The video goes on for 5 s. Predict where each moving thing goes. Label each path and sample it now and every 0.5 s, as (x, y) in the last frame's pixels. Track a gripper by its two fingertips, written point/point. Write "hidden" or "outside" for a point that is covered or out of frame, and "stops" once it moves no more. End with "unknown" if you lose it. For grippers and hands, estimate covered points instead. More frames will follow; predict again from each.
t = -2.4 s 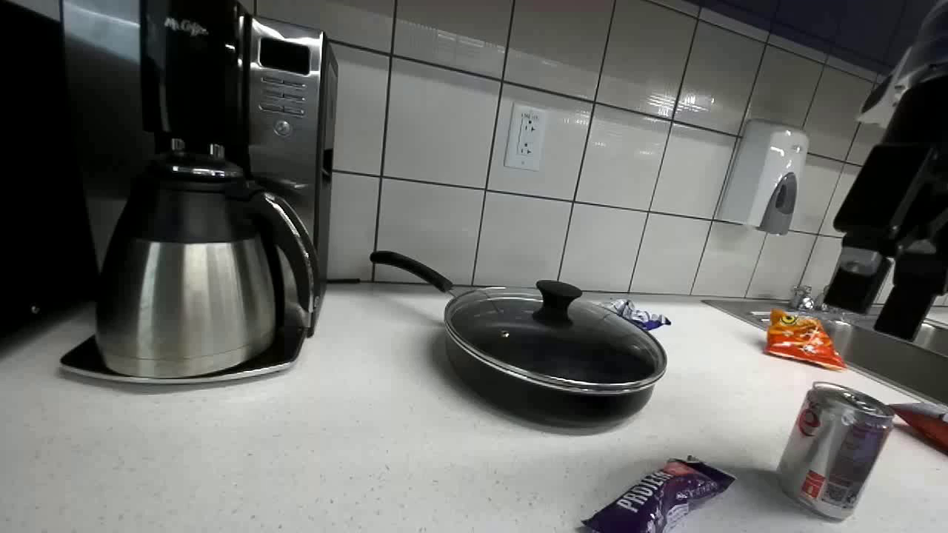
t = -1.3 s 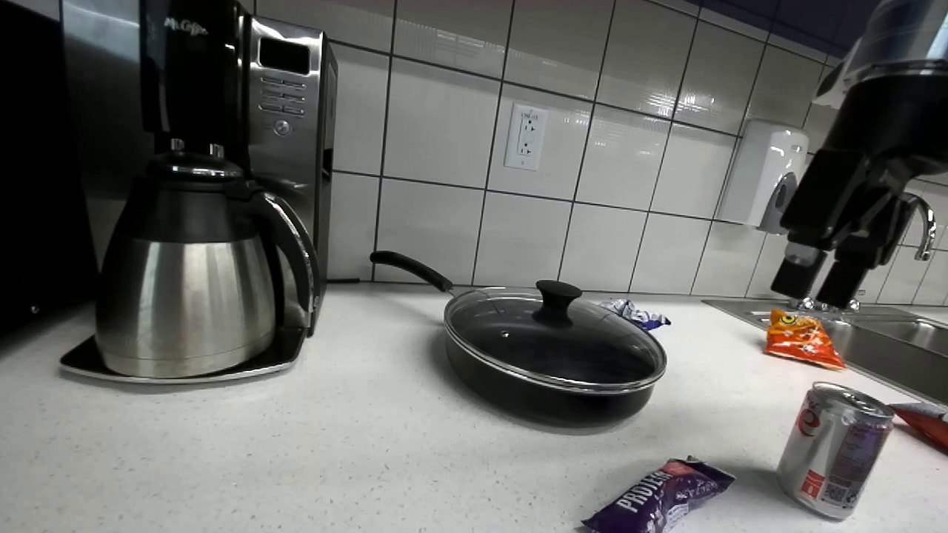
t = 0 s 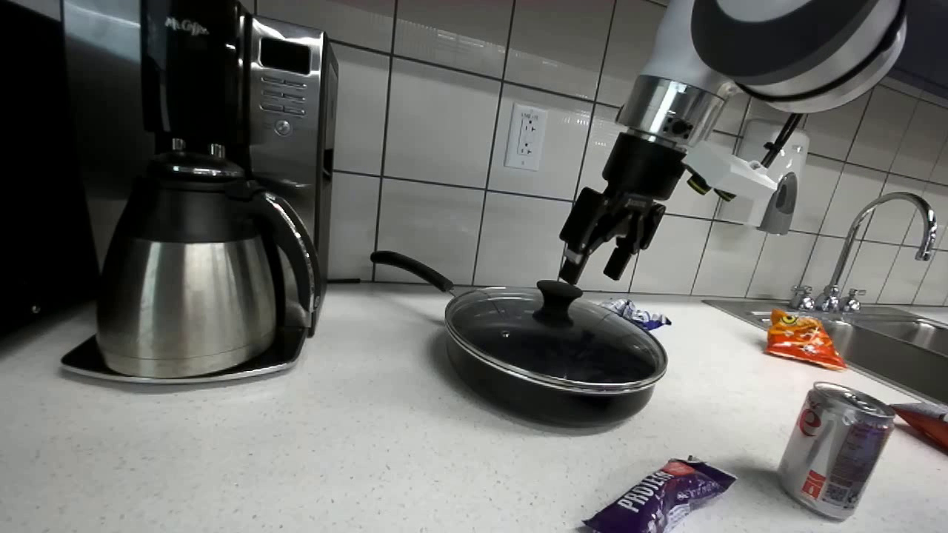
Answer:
glass pan lid with black knob: (555, 336) (555, 336) (555, 336) (555, 336) (555, 336) (555, 336) (555, 336) (558, 333) (570, 321) (616, 309) (670, 320)
gripper: (609, 277)/(569, 281) (609, 280)/(570, 284) (609, 283)/(569, 287) (595, 292)/(555, 297) (580, 287)/(541, 291) (576, 289)/(536, 294) (569, 295)/(538, 299) (567, 296)/(541, 300) (581, 283)/(554, 286) (622, 269)/(595, 270) (676, 286)/(646, 286)

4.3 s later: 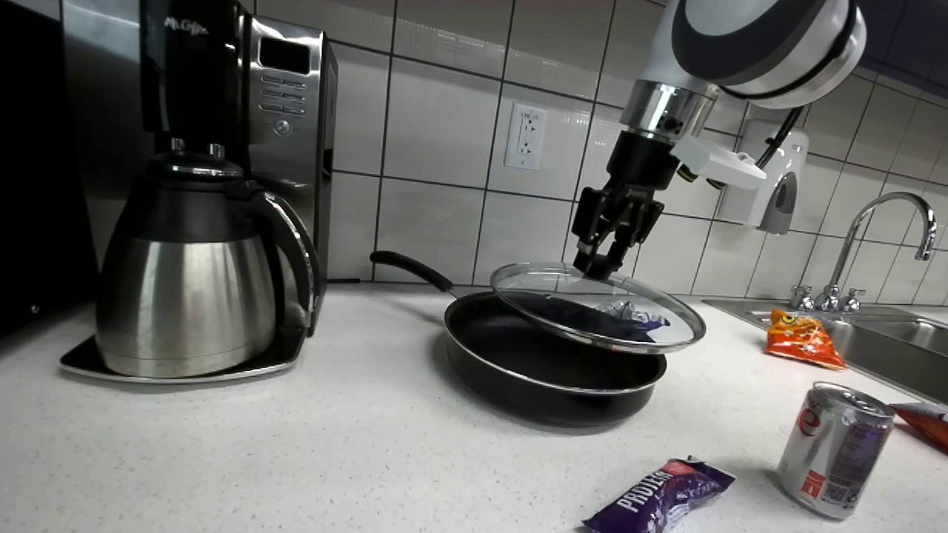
glass pan lid with black knob: (598, 305) (651, 316) (708, 329) (760, 339) (781, 341) (782, 349) (775, 367) (767, 378) (761, 387) stops
gripper: (607, 269)/(581, 270) (657, 281)/(629, 280) (716, 296)/(683, 293) (768, 303)/(730, 298) (789, 303)/(750, 298) (789, 314)/(751, 309) (781, 334)/(743, 329) (774, 343)/(736, 339) (772, 348)/(734, 344) (778, 328)/(723, 320) (758, 292)/(707, 284)

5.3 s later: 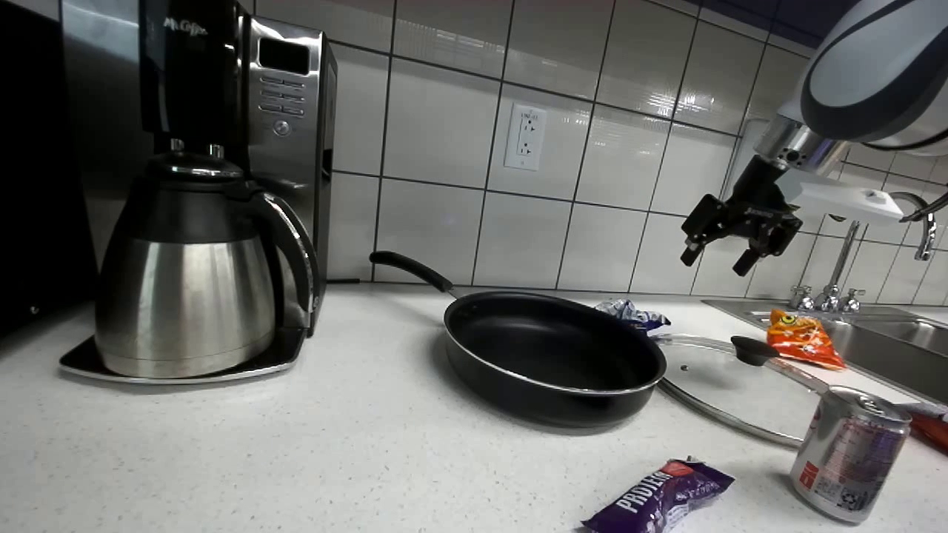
blue and silver snack bag: (631, 317) (631, 317) (631, 317) (631, 317) (631, 317) (631, 317) (631, 317) (631, 317) (631, 317) (631, 317) (624, 299)
gripper: (735, 272)/(687, 264) (708, 267)/(662, 257) (709, 268)/(663, 258) (697, 276)/(651, 267) (679, 283)/(635, 274) (664, 296)/(618, 285) (660, 303)/(612, 290) (655, 313)/(607, 300) (638, 316)/(615, 309) (627, 314)/(627, 314) (624, 298)/(624, 298)

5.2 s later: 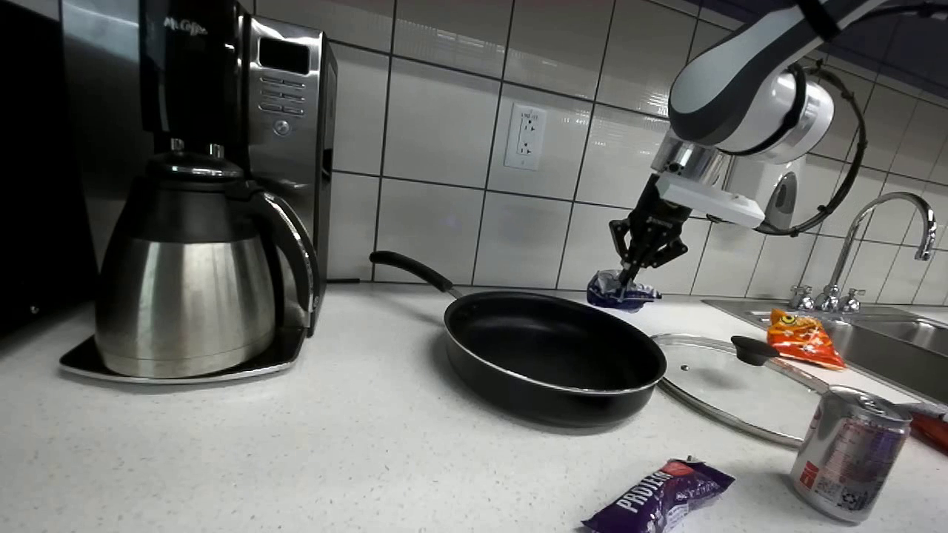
blue and silver snack bag: (621, 292) (596, 285) (572, 278) (548, 273) (529, 306) (525, 327) (521, 335) stops
gripper: (624, 285)/(623, 285) (606, 250)/(605, 250) (574, 244)/(574, 244) (556, 262)/(556, 262) (537, 294)/(536, 294) (531, 319)/(531, 319) (521, 321)/(521, 321) (528, 315)/(505, 314) (566, 285)/(523, 280) (621, 267)/(576, 260) (696, 273)/(648, 267)

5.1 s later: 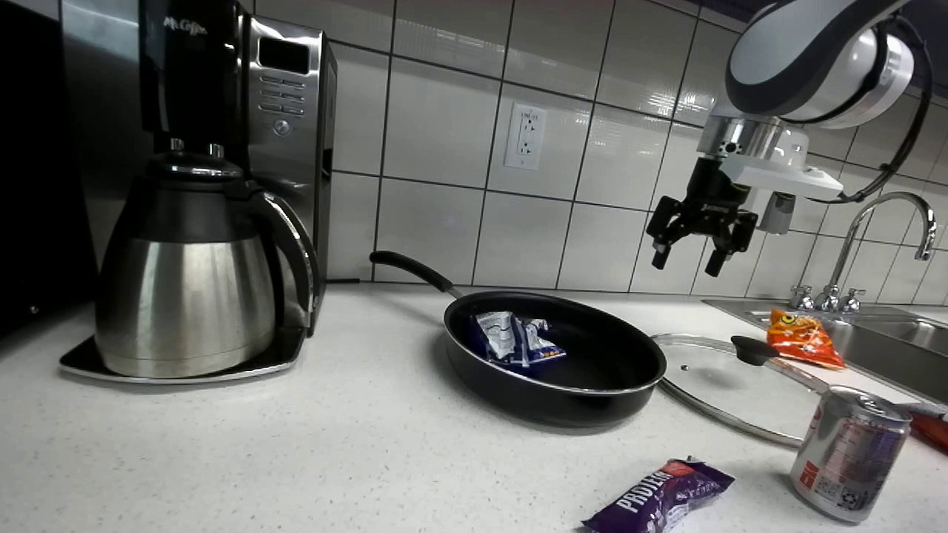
gripper: (707, 275)/(658, 268) (767, 284)/(711, 278) (814, 296)/(750, 283) (819, 299)/(754, 285) (819, 300)/(754, 286) (827, 306)/(764, 291) (856, 311)/(791, 300) (875, 317)/(811, 307) (868, 321)/(806, 310) (855, 327)/(796, 316) (849, 328)/(791, 316)

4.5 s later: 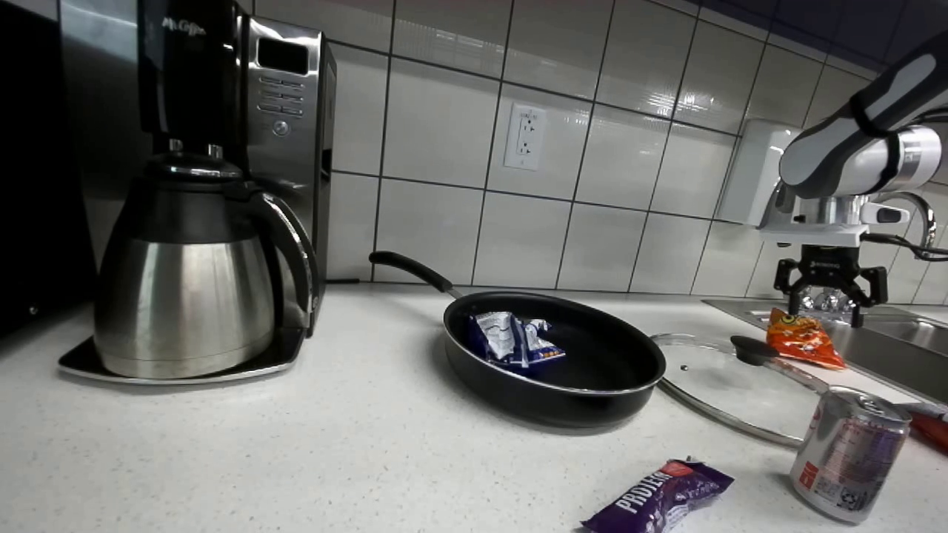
orange snack bag: (801, 341) (801, 340) (801, 338) (800, 333) (797, 315) (785, 298) (773, 284) (763, 280) (726, 278) (688, 276) (659, 278)
gripper: (855, 327)/(796, 316) (849, 328)/(791, 316) (832, 329)/(804, 323) (818, 323)/(817, 323) (816, 305)/(816, 305) (801, 281)/(801, 281) (784, 271)/(783, 271) (776, 267)/(775, 267) (739, 264)/(738, 264) (702, 262)/(702, 262) (671, 264)/(671, 263)

